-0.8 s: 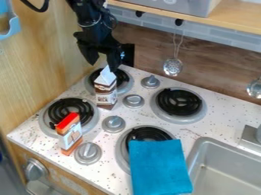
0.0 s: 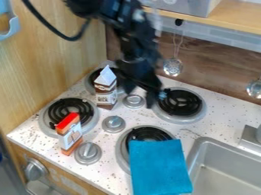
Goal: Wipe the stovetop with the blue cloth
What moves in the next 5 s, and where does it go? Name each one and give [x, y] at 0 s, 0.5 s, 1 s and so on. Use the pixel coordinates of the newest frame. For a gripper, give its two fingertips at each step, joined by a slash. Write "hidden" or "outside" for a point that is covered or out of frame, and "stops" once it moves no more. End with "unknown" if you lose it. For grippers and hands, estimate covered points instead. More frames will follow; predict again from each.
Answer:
blue cloth: [159, 167] [159, 167] [159, 167] [159, 167] [164, 163] [172, 153] [178, 142] [176, 127] [176, 123] [150, 119] [138, 117]
black robot gripper: [128, 94]/[149, 109] [144, 124]/[163, 145] [148, 148]/[164, 173] [146, 156]/[160, 181] [151, 153]/[164, 178] [161, 142]/[173, 165] [169, 130]/[179, 151] [167, 115]/[176, 132] [166, 112]/[175, 129] [138, 109]/[149, 125] [126, 108]/[138, 124]

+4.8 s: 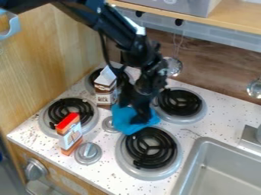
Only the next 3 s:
blue cloth: [134, 117] [143, 118] [152, 120] [156, 129] [159, 144] [161, 158] [163, 167]
black robot gripper: [121, 107]/[133, 123] [134, 108]/[146, 125] [148, 108]/[158, 126] [153, 117]/[164, 137] [154, 132]/[165, 155] [155, 147]/[167, 172] [156, 156]/[167, 182]

